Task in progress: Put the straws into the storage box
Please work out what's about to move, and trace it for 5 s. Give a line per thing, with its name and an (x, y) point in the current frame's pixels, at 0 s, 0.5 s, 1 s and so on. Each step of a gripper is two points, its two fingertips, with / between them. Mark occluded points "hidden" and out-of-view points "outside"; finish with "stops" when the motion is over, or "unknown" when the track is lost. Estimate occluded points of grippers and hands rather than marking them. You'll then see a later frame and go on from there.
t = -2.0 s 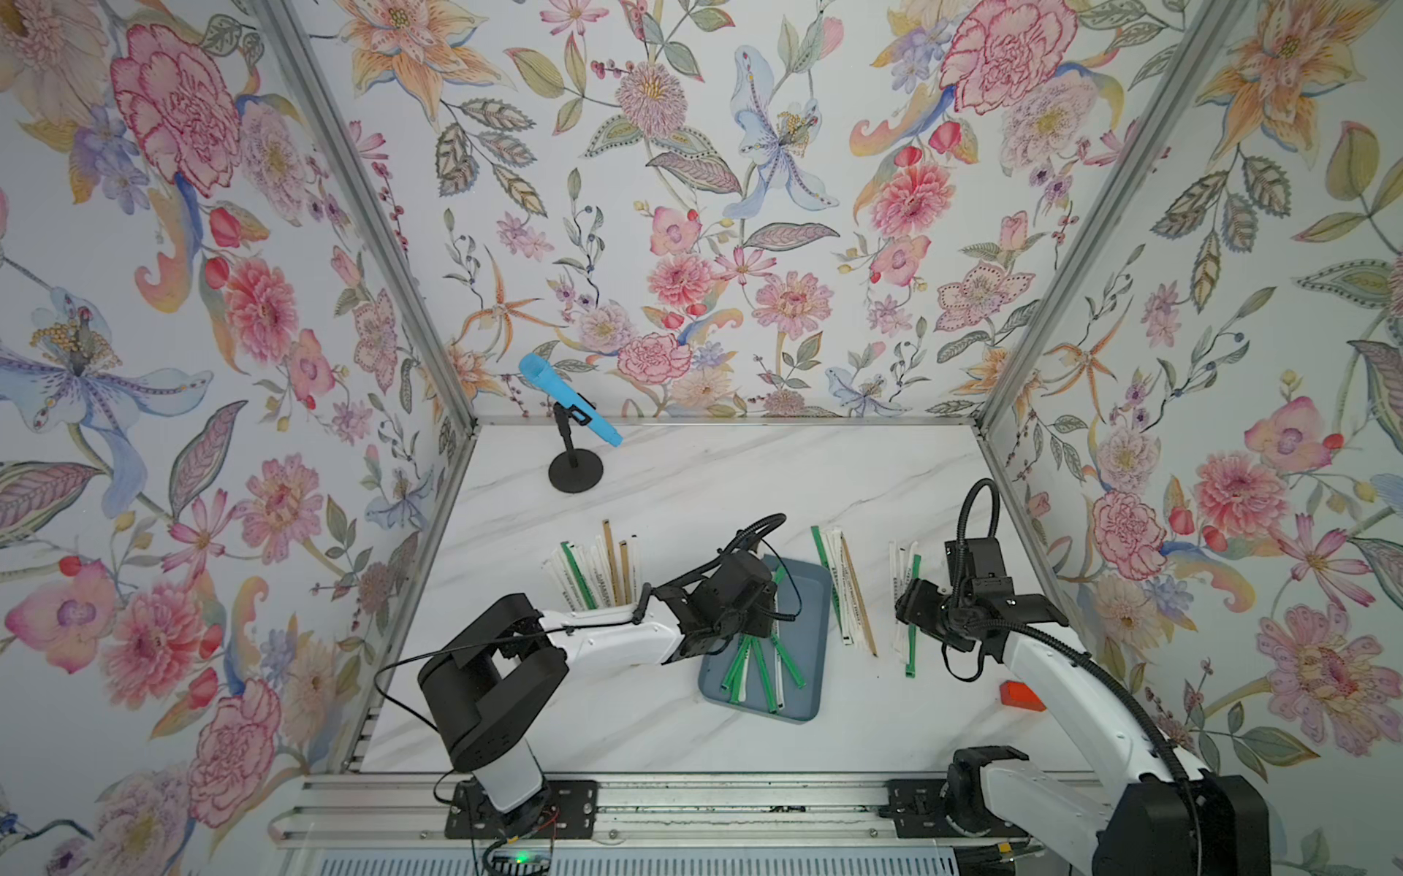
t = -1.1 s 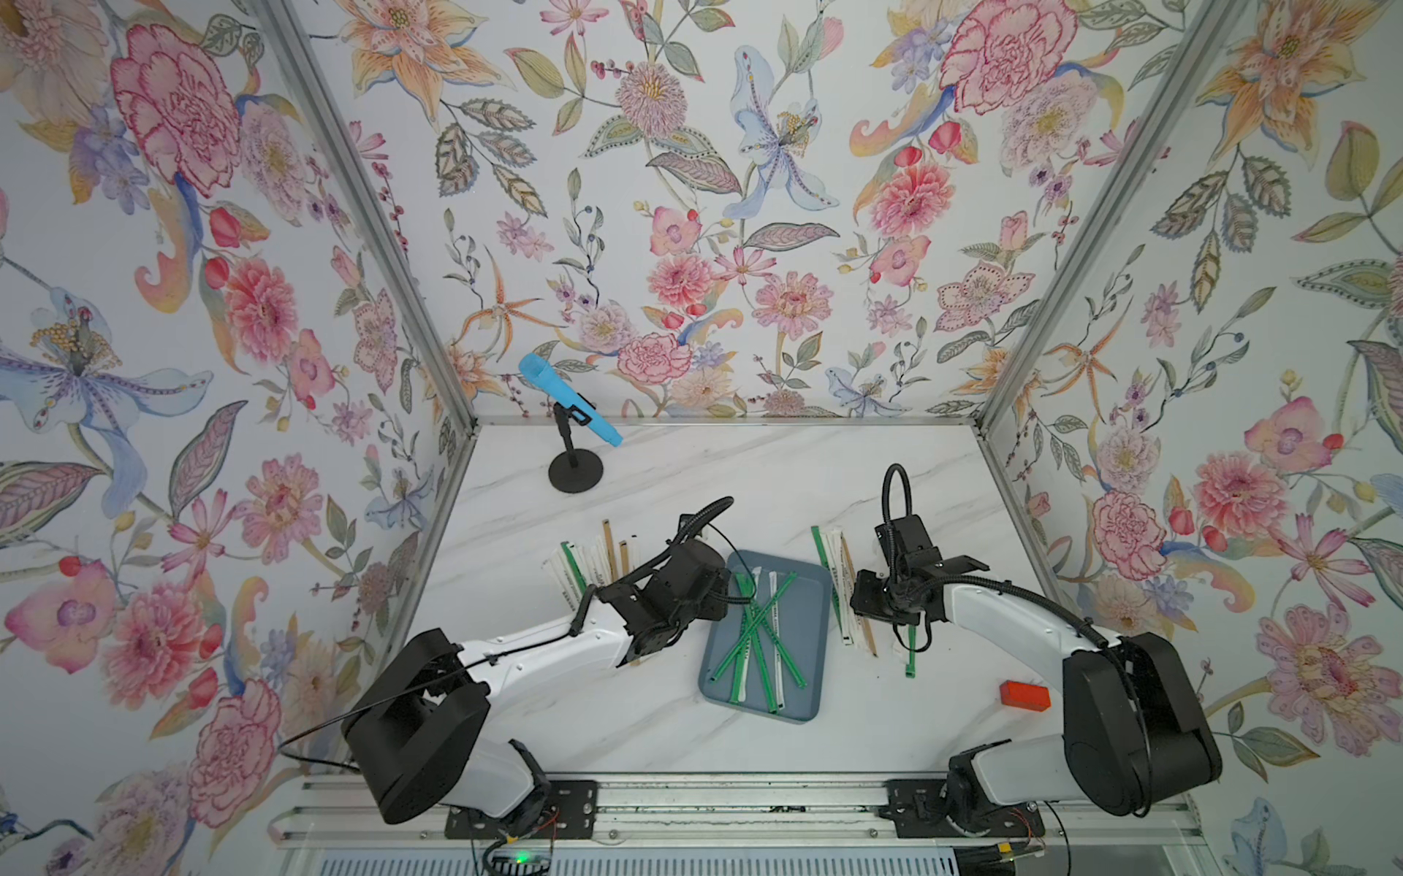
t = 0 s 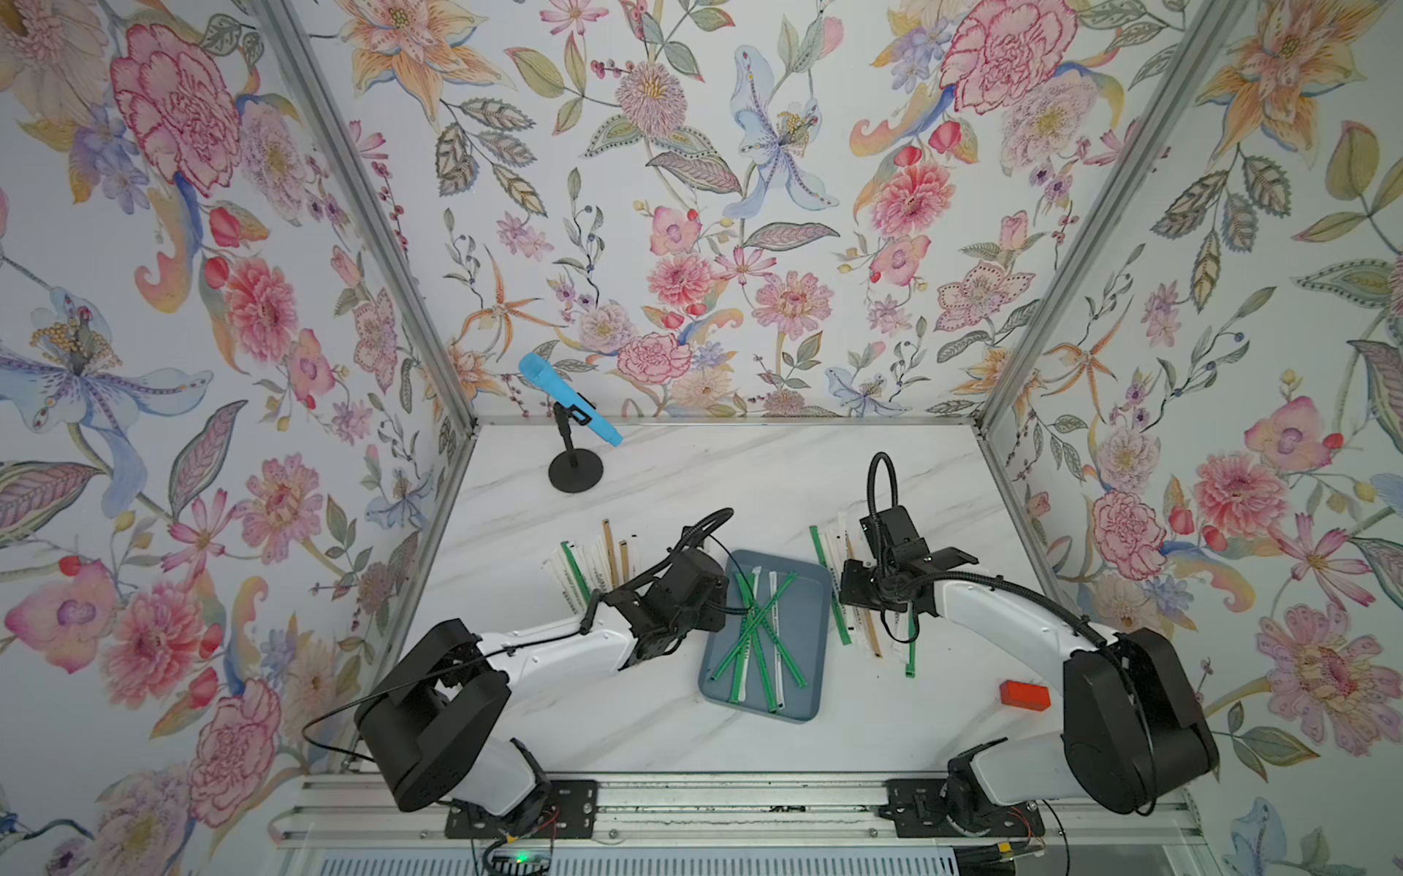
white wrapped straw: (853, 578) (794, 598) (778, 618) (764, 623) (778, 634) stops
white wrapped straw: (642, 593) (642, 593) (642, 593) (642, 593) (642, 593) (642, 593) (649, 593) (717, 565) (763, 616) (773, 631) (774, 636)
left gripper: (726, 609)/(719, 629) (704, 607)/(697, 626) (669, 600)/(653, 618) (664, 601)/(647, 617) (665, 598)/(647, 612) (666, 596)/(649, 609) (660, 600)/(651, 604) (715, 585)/(710, 591) (762, 623)/(758, 631) (740, 616)/(733, 630) (701, 597)/(690, 618)
right gripper: (846, 589)/(844, 598) (800, 620)/(800, 629) (780, 631)/(780, 639) (777, 623)/(773, 647) (791, 634)/(786, 658) (787, 629)/(783, 653) (787, 629)/(783, 653) (789, 629)/(785, 653) (791, 627)/(787, 651) (810, 615)/(806, 640) (833, 601)/(830, 627)

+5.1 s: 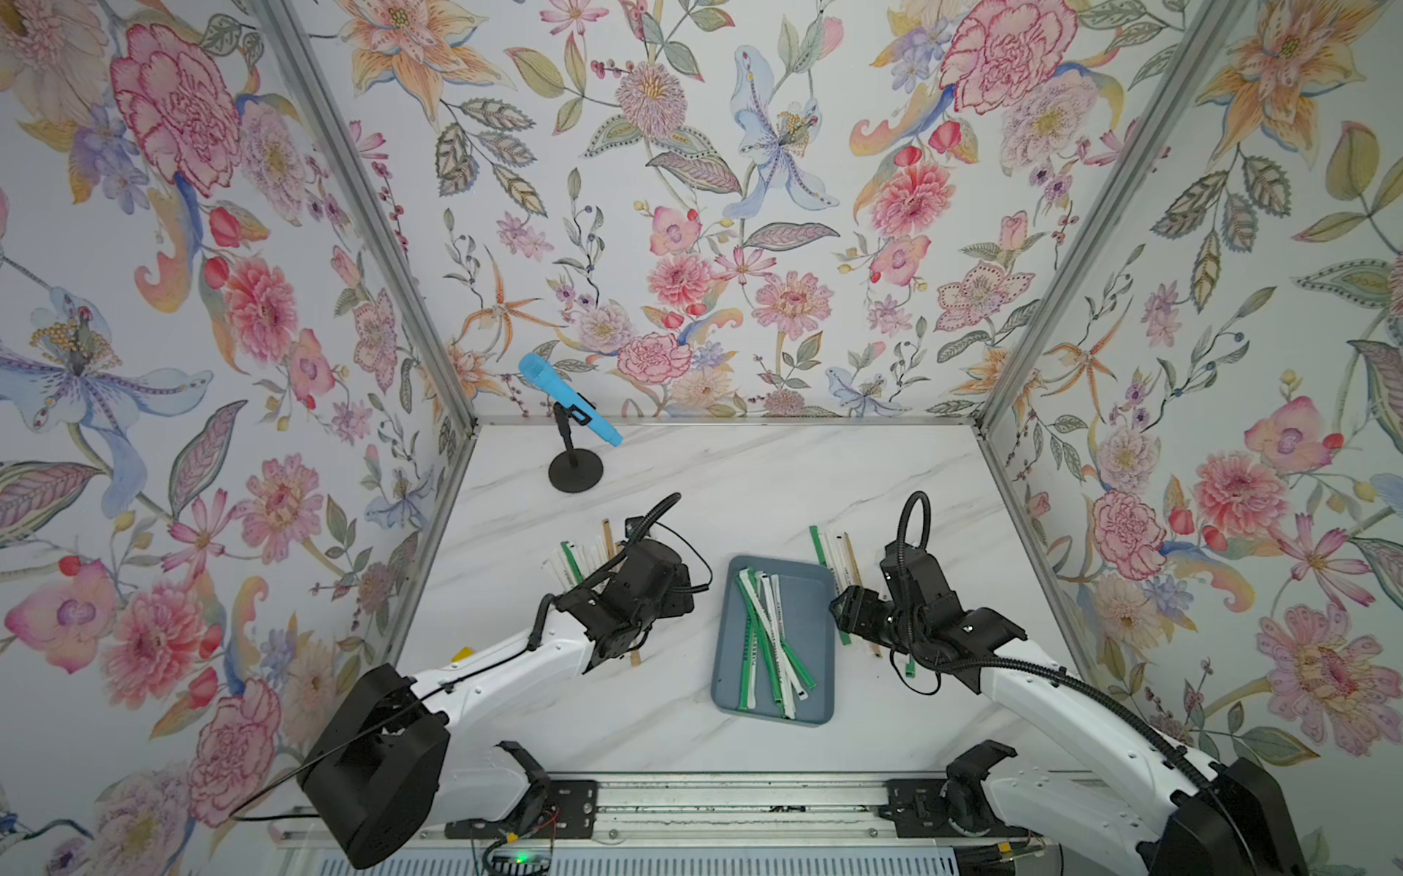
brown wrapped straw: (629, 602) (629, 602) (629, 602) (631, 602) (655, 598) (700, 588) (757, 627) (781, 647) stops
clear wrapped straw: (901, 598) (901, 598) (901, 598) (901, 598) (901, 598) (901, 598) (901, 598) (901, 598) (903, 594) (905, 590) (858, 573)
left gripper: (693, 593)/(682, 615) (667, 603)/(649, 619) (661, 606)/(641, 621) (654, 612)/(639, 621) (665, 613)/(657, 618) (703, 607)/(696, 614) (758, 639)/(753, 647) (783, 639)/(773, 662) (760, 621)/(749, 648) (726, 600)/(715, 628) (673, 589)/(655, 608)
right gripper: (837, 598)/(835, 624) (843, 598)/(839, 624) (847, 599)/(843, 625) (848, 600)/(844, 626) (848, 600)/(844, 626) (848, 600)/(844, 626) (866, 598)/(859, 624) (893, 603)/(885, 628) (898, 609)/(892, 628) (897, 614)/(894, 627) (858, 624)/(856, 633)

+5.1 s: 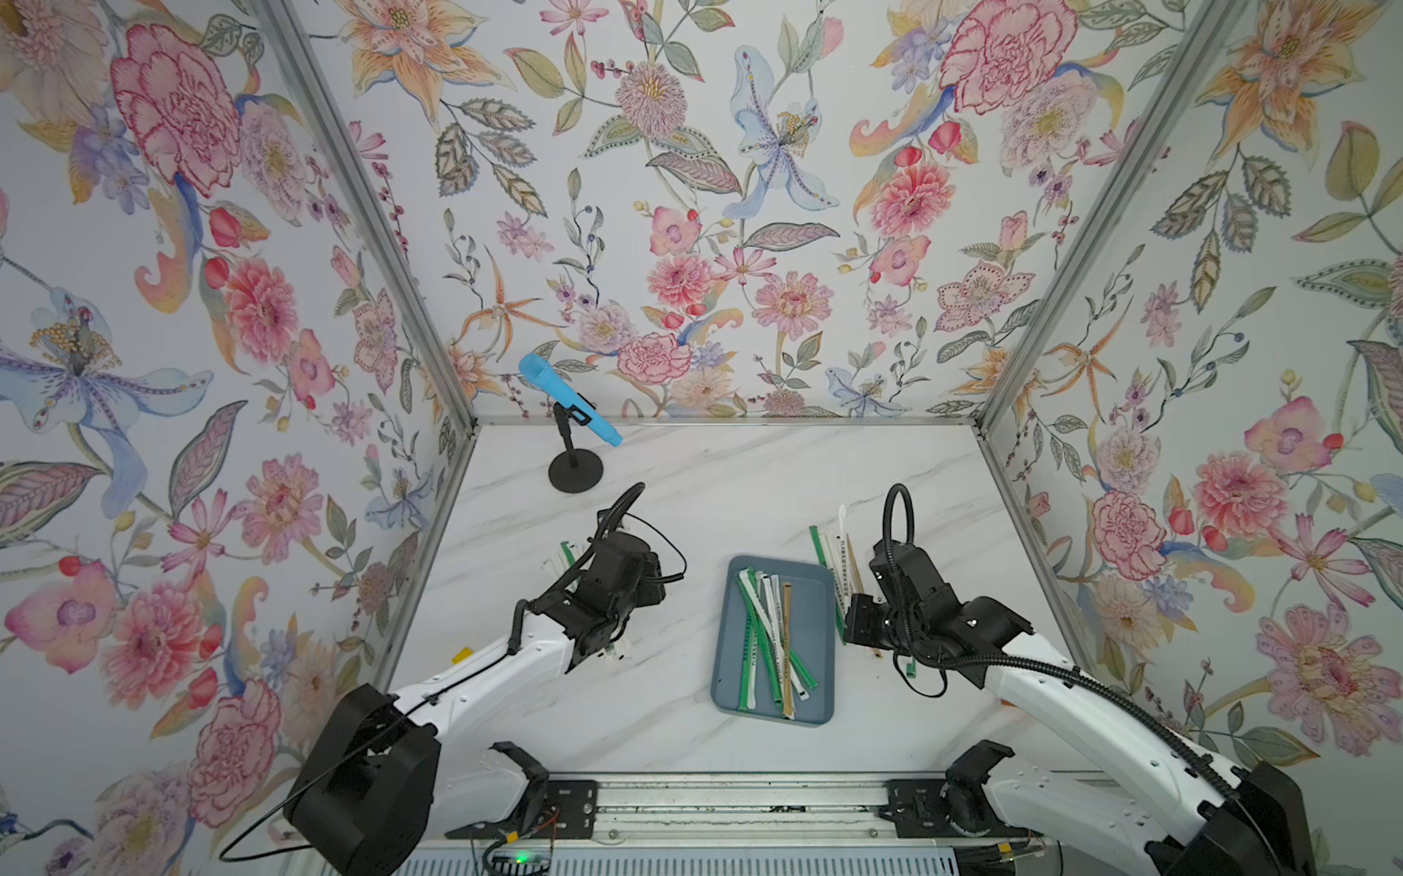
clear wrapped straw: (846, 569) (809, 602) (799, 618) (788, 613) (790, 608) (793, 605) (794, 604) (796, 602) (818, 596) (837, 595) (857, 593)
brown wrapped straw: (614, 578) (614, 578) (614, 578) (614, 578) (614, 578) (614, 578) (614, 578) (614, 578) (614, 578) (673, 580) (732, 583)
left gripper: (662, 587)/(642, 604) (647, 588)/(625, 604) (641, 590)/(620, 604) (634, 594)/(618, 604) (630, 597)/(617, 605) (633, 594)/(615, 606) (633, 594)/(614, 607) (631, 596)/(614, 607) (625, 600)/(616, 604) (675, 609)/(668, 615) (726, 618)/(719, 626)
right gripper: (848, 626)/(846, 635) (813, 646)/(812, 655) (805, 649)/(804, 665) (802, 632)/(798, 658) (807, 624)/(805, 650) (813, 624)/(811, 650) (818, 623)/(817, 649) (822, 620)/(822, 646) (850, 611)/(848, 637) (875, 612)/(873, 637) (899, 613)/(897, 637)

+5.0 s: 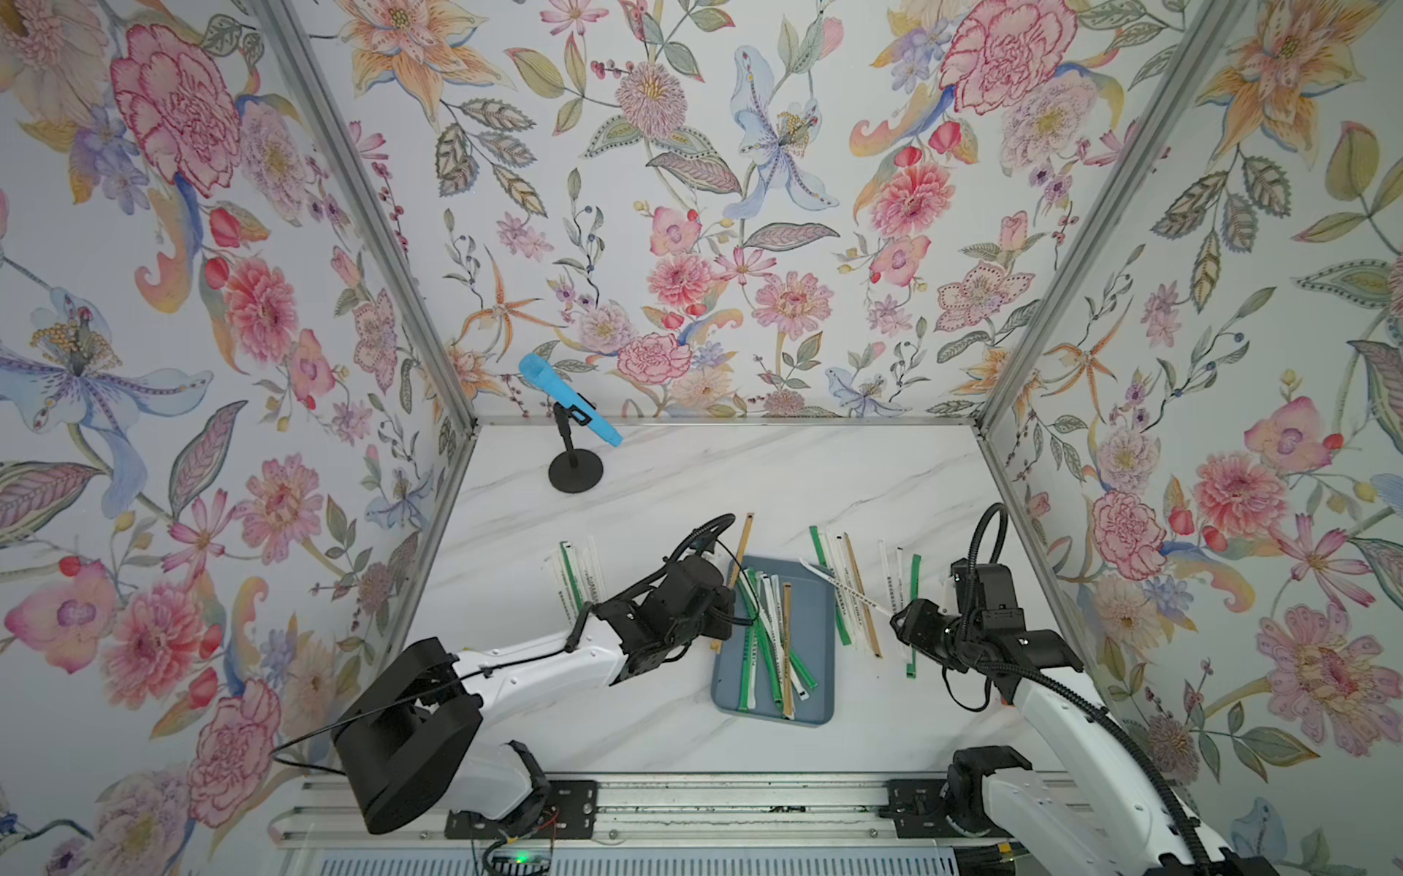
clear wrapped straw: (857, 593) (851, 591) (888, 600) stops
brown wrapped straw: (732, 583) (776, 613) (765, 646) (762, 646) (761, 646) (761, 646) (761, 646) (759, 646) (754, 646) stops
white wrapped straw: (873, 620) (873, 620) (873, 620) (873, 620) (869, 618) (838, 618) (803, 620) (791, 635) (791, 642) (791, 642) (782, 634)
left gripper: (726, 618)/(719, 626) (769, 641)/(763, 652) (765, 661)/(754, 683) (780, 642)/(769, 669) (758, 615)/(747, 645) (735, 610)/(725, 639) (718, 611)/(709, 639) (724, 608)/(716, 637) stops
right gripper: (899, 613)/(897, 637) (868, 620)/(871, 646) (881, 611)/(875, 635) (870, 634)/(863, 658) (866, 648)/(863, 662) (839, 656)/(836, 666) (807, 663)/(805, 672) (795, 667)/(795, 679) (794, 645)/(792, 671) (814, 633)/(811, 659) (811, 606)/(806, 631)

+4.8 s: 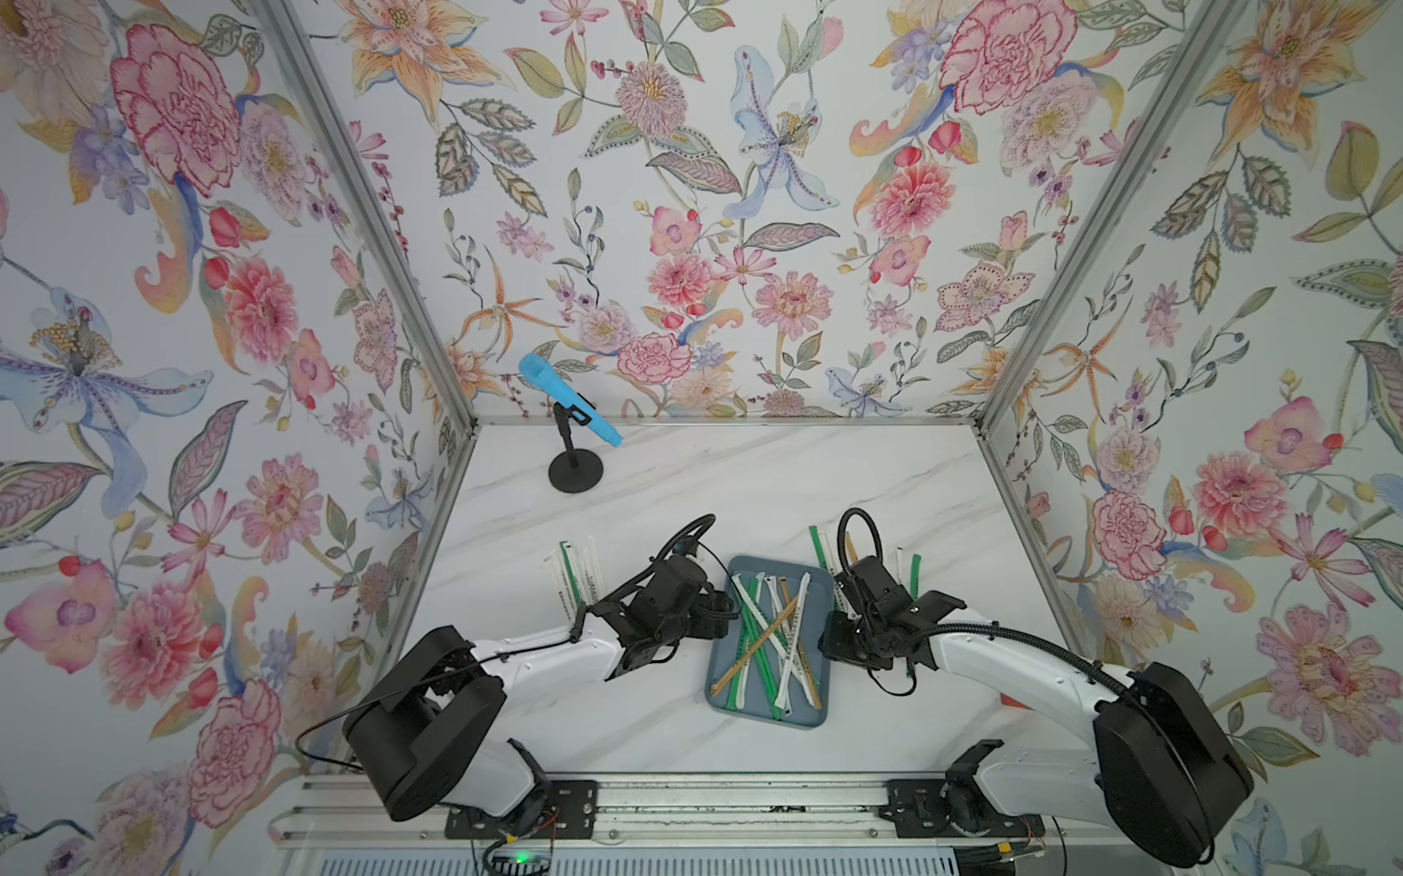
blue storage box: (772, 642) (755, 628) stops
brown wrapped straw: (798, 646) (780, 628) stops
brown wrapped straw: (754, 646) (738, 639) (734, 635) stops
white wrapped straw: (791, 642) (771, 624) stops
green wrapped straw: (912, 615) (912, 615) (912, 615) (912, 615) (913, 615) (904, 608) (831, 586) (763, 622) stops
left gripper: (730, 607)/(721, 635) (728, 609)/(716, 637) (725, 609)/(715, 637) (724, 607)/(715, 636) (723, 606)/(714, 634) (719, 602)/(710, 630) (701, 599)/(692, 627) (661, 596)/(649, 623) (641, 592)/(626, 618) (635, 575)/(615, 596) (626, 545)/(603, 557)
right gripper: (827, 626)/(822, 653) (798, 579)/(792, 603) (836, 563)/(833, 587) (892, 577)/(886, 601) (913, 582)/(907, 604) (904, 585)/(901, 595) (830, 575)/(829, 584) (758, 601)/(758, 612) (748, 602)/(747, 620) (743, 595)/(741, 619) (743, 592)/(741, 616)

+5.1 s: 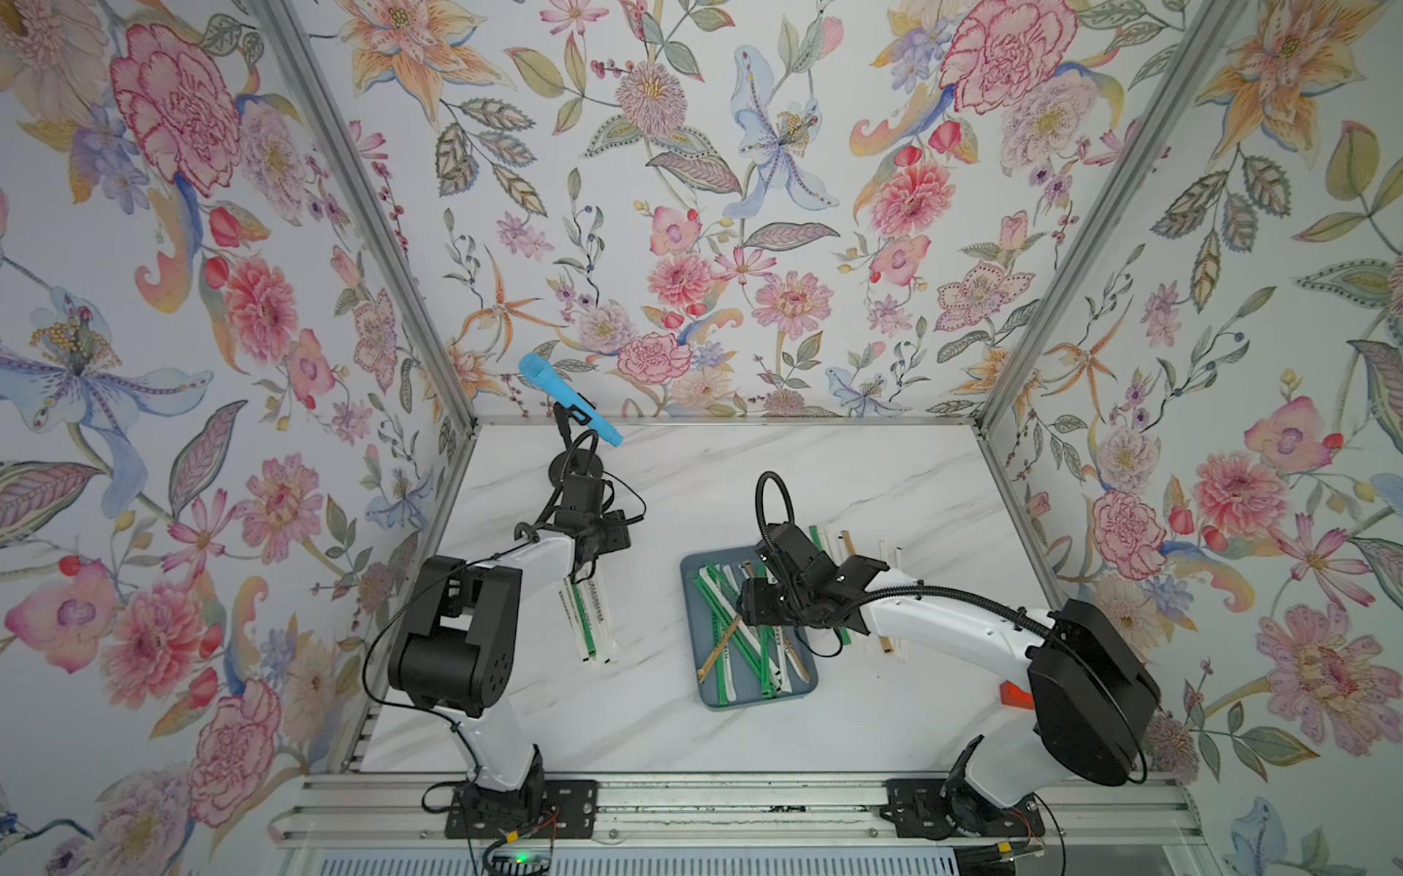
white wrapped straw: (599, 604) (601, 603) (604, 601) (627, 588) (660, 569) (709, 611) (726, 637) stops
brown wrapped straw: (866, 591) (866, 591) (866, 591) (866, 591) (866, 591) (866, 591) (866, 591) (868, 585) (859, 578) (824, 582) (769, 613)
left gripper: (625, 539)/(601, 550) (617, 540)/(600, 547) (609, 544)/(599, 547) (629, 537)/(620, 540) (662, 526)/(653, 528) (713, 558)/(704, 561) (732, 583)/(723, 585) (738, 588)/(723, 594) (739, 585)/(720, 594) (733, 578)/(713, 587) (719, 578)/(699, 587)
right gripper: (743, 591)/(741, 615) (760, 586)/(758, 610) (786, 578)/(784, 602) (841, 571)/(837, 595) (892, 569)/(886, 593) (870, 569)/(866, 593) (862, 575)/(860, 590) (864, 575)/(863, 585) (856, 574)/(856, 583) (824, 580)/(824, 589) (769, 604)/(769, 613)

